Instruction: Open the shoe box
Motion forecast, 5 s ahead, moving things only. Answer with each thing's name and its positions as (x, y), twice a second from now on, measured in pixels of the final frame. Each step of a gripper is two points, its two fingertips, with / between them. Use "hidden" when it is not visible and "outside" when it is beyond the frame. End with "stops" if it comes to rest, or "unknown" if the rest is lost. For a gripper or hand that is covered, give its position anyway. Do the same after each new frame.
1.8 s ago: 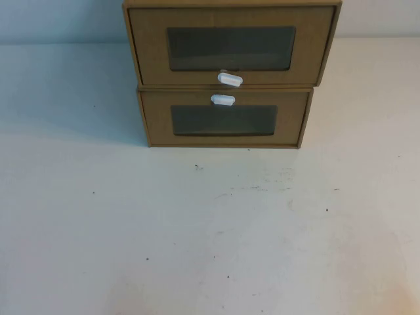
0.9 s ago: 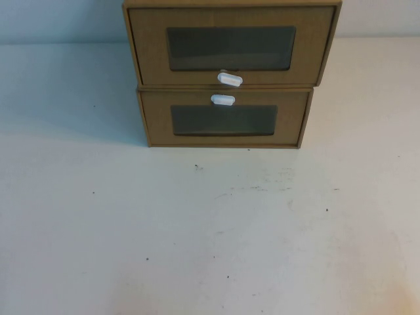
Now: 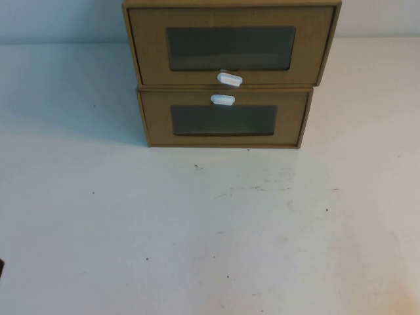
left gripper: (1, 259)/(3, 263) (38, 121)/(39, 134) outside outside outside outside outside outside outside outside outside

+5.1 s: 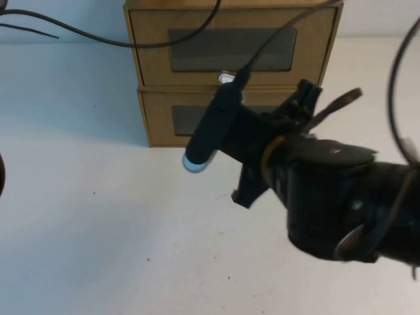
brown cardboard shoe box: (232, 43) (234, 45) (236, 48) (236, 48) (236, 48) (236, 48) (236, 48) (236, 48) (237, 48) (241, 49) (246, 51)
brown cardboard shoe box: (225, 116) (227, 118) (228, 123) (228, 123) (228, 123) (228, 123) (228, 123) (228, 123) (230, 123) (233, 125) (236, 126)
right gripper: (256, 118)/(241, 138) (223, 112)/(213, 126) (247, 89)/(238, 102) (245, 81)/(236, 95) (244, 81)/(235, 95) (244, 81)/(235, 95) (239, 83)/(232, 94) (235, 82)/(230, 91) (235, 80)/(231, 89) (239, 84)/(235, 92) (244, 89)/(240, 97)

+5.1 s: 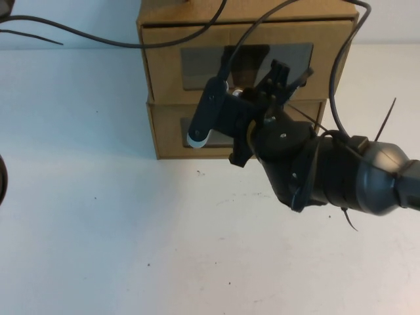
brown cardboard shoe box: (247, 51) (251, 65) (256, 79) (261, 93) (262, 100) (264, 113) (265, 131) (261, 138) stops
brown cardboard shoe box: (236, 127) (238, 133) (239, 139) (241, 146) hidden hidden hidden hidden hidden hidden hidden
right gripper: (245, 91)/(241, 98) (249, 114)/(244, 121) (252, 136)/(248, 144) (256, 159)/(251, 167) (255, 174)/(251, 182) (255, 198)/(250, 205) (261, 235)/(256, 243) (264, 240)/(259, 249) (312, 240)/(304, 251) outside outside

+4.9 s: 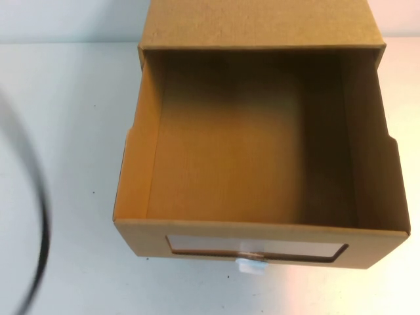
left gripper: outside outside outside (8, 270)/(18, 274) (8, 270)/(18, 274) (8, 270)/(18, 274) (5, 266)/(12, 270) (0, 261)/(3, 265) outside outside outside

